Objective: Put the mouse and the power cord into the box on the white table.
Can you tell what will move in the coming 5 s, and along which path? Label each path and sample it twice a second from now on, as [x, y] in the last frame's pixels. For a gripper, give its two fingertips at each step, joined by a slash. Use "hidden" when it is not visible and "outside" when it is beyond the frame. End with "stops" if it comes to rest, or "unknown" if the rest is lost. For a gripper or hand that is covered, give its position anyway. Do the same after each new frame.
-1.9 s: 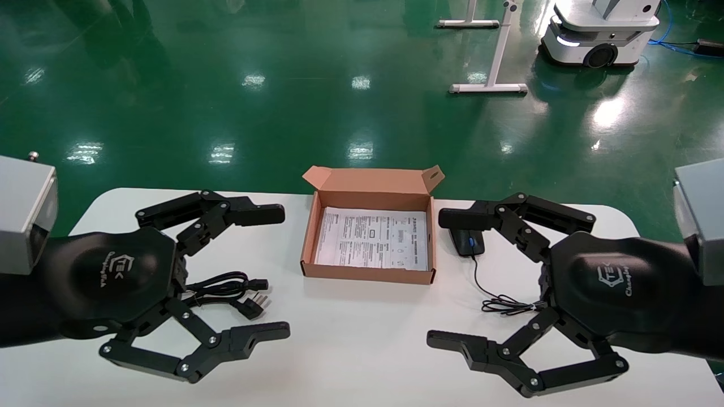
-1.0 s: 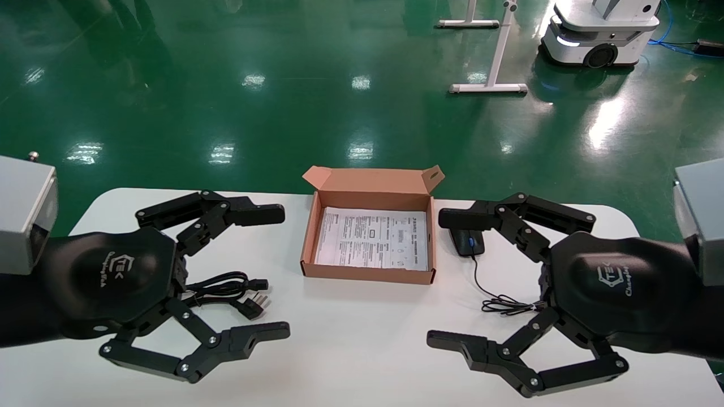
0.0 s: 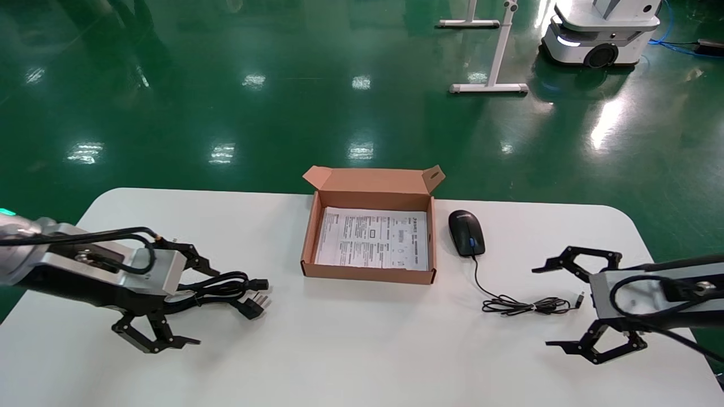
black wired mouse: [466, 234] [466, 234] [466, 234] [466, 234] [466, 233] [465, 228] [466, 217] [475, 202] [344, 125] [386, 234] [353, 231]
black bundled power cord: [216, 294] [216, 294] [216, 294] [216, 294] [217, 296] [213, 271] [204, 202] [192, 98] hidden [224, 8] [226, 12]
robot's left gripper: [200, 333]/[219, 280] [186, 321]/[203, 274] [189, 320]/[203, 274] [190, 324]/[204, 279] [195, 318]/[206, 284] [201, 308]/[206, 294] [198, 273]/[199, 268] [190, 97]/[188, 92] outside outside outside
robot's right gripper: [551, 334]/[539, 278] [552, 331]/[537, 280] [540, 324]/[529, 275] [537, 323]/[528, 276] [533, 317]/[526, 282] [528, 308]/[525, 291] [529, 260]/[529, 256] [488, 120]/[488, 117] [412, 98]/[412, 95] [398, 154]/[398, 151] [381, 213]/[381, 210]

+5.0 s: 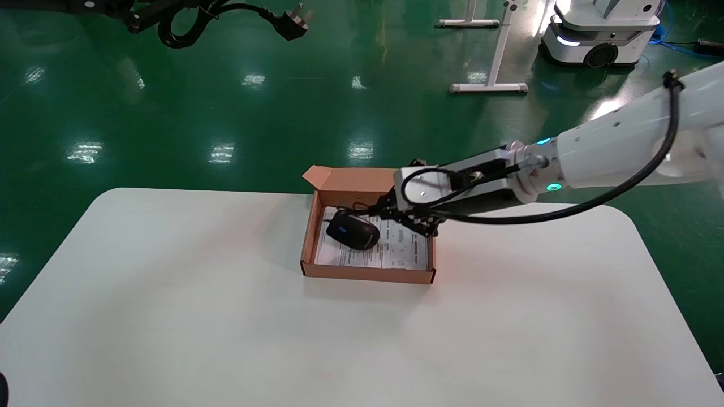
black bundled power cord: [226, 12] [241, 30] [290, 94] [369, 196] [371, 197] [363, 210] stops
robot's left gripper: outside [227, 22]/[225, 16] [272, 94]/[271, 89] [355, 185]/[355, 180] [357, 190]/[357, 186] [361, 200]/[361, 194] [367, 204]/[365, 189] [363, 208]/[354, 173] [338, 219]/[323, 166] [299, 261]/[289, 189] [266, 332]/[268, 235]
robot's right gripper: [381, 213]/[381, 210] [374, 227]/[374, 223] [407, 199]/[405, 183] [525, 170]/[527, 131] [555, 185]/[557, 132] [559, 191]/[562, 136] [537, 193]/[543, 138] [499, 202]/[511, 146] [473, 224]/[487, 163] [456, 272]/[467, 196] [451, 332]/[455, 236]

